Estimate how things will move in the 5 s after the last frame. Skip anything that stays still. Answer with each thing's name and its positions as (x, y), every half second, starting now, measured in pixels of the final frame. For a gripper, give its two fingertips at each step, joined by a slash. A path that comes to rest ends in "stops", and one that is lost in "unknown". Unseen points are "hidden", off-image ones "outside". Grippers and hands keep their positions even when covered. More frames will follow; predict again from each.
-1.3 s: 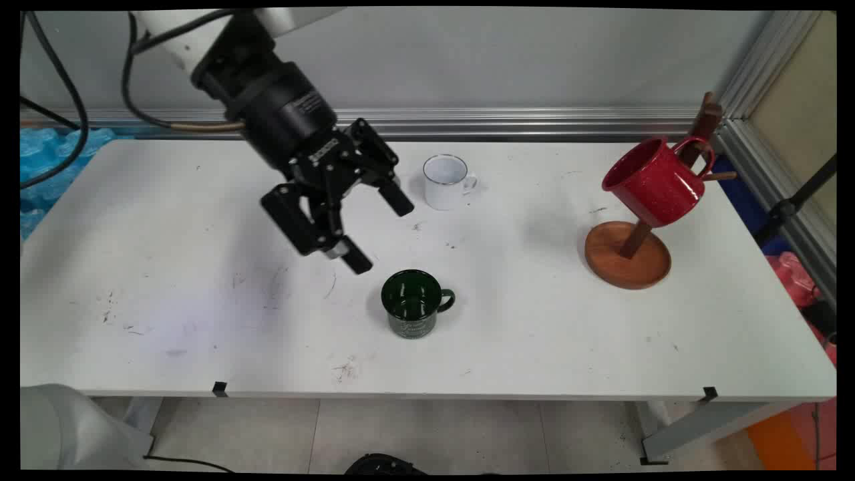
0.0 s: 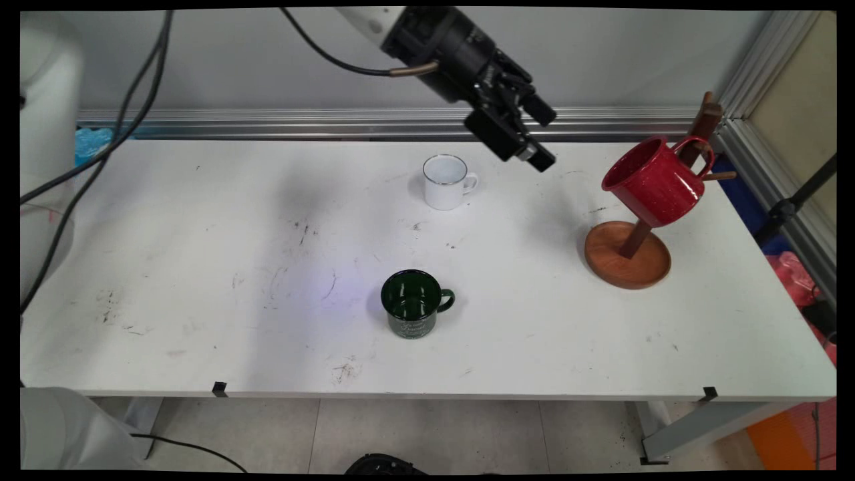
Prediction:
red enamel mug: (656, 182) (656, 182) (656, 182) (656, 182) (656, 182) (656, 182) (668, 184) (676, 189) (680, 189) (676, 182) (662, 172)
black two-finger gripper: (546, 163)/(549, 119) (580, 166)/(579, 123) (613, 169)/(609, 128) (633, 176)/(628, 137) (641, 185)/(638, 148) (649, 189)/(645, 160) (654, 190)/(652, 175) (657, 194)/(656, 182) (660, 192)/(658, 180) (654, 186)/(653, 174) (640, 176)/(640, 164)

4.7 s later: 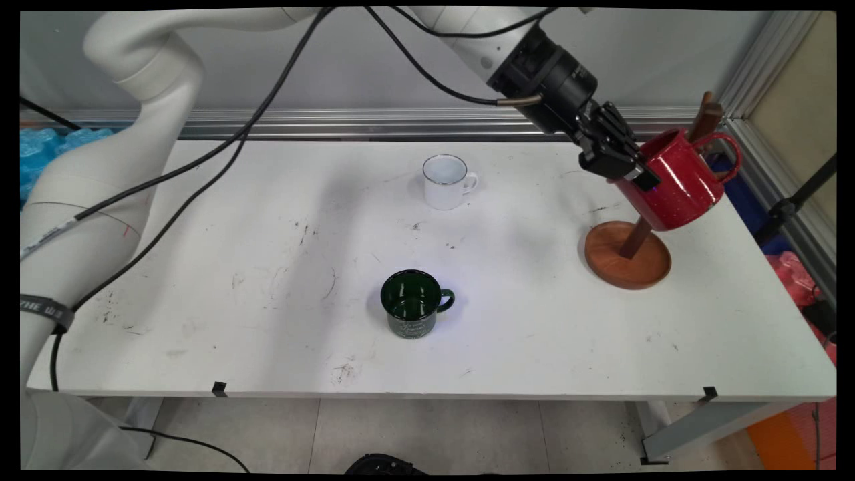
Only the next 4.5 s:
red enamel mug: (675, 179) (656, 168) (608, 163) (559, 159) (510, 158) (468, 161) (431, 170) (412, 189) (406, 205) (407, 216)
black two-finger gripper: (652, 183)/(651, 171) (634, 172)/(634, 160) (587, 169)/(588, 157) (538, 167)/(541, 156) (491, 168)/(494, 157) (451, 173)/(454, 162) (418, 183)/(421, 172) (402, 203)/(404, 192) (396, 219)/(398, 209) (397, 230)/(399, 220)

